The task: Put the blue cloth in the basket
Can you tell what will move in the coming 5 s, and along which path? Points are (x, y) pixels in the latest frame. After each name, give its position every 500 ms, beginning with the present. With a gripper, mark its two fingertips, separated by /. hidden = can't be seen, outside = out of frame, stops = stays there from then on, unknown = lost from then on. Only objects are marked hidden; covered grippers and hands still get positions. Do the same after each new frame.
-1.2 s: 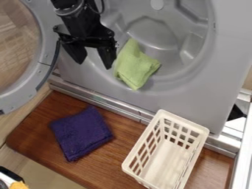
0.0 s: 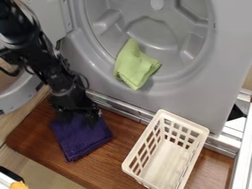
dark blue cloth: (81, 133) (81, 132) (82, 130) (88, 136) (104, 128) (123, 116) (139, 115) (151, 132) (156, 140) (154, 141) (150, 140)
white plastic basket: (165, 153) (165, 153) (165, 153) (165, 153) (165, 153) (165, 153) (165, 153) (165, 153) (165, 153) (162, 152) (158, 150)
black robot gripper: (67, 122)/(92, 127) (68, 130)/(90, 133) (72, 130)/(84, 133) (80, 131)/(85, 133) (94, 122)/(99, 124) (111, 111)/(116, 113) (126, 111)/(131, 113) (141, 127)/(145, 129) (147, 136)/(152, 137) (144, 138)/(156, 141) (137, 136)/(159, 144)

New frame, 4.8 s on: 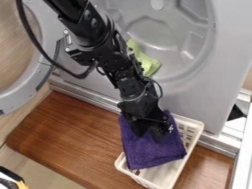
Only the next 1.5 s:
dark blue cloth: (151, 140) (151, 140) (158, 144) (158, 144)
white plastic basket: (159, 150) (159, 150) (165, 154) (165, 154)
black robot gripper: (139, 137)/(158, 142) (134, 134)/(159, 143) (126, 125)/(154, 135) (119, 105)/(147, 114)

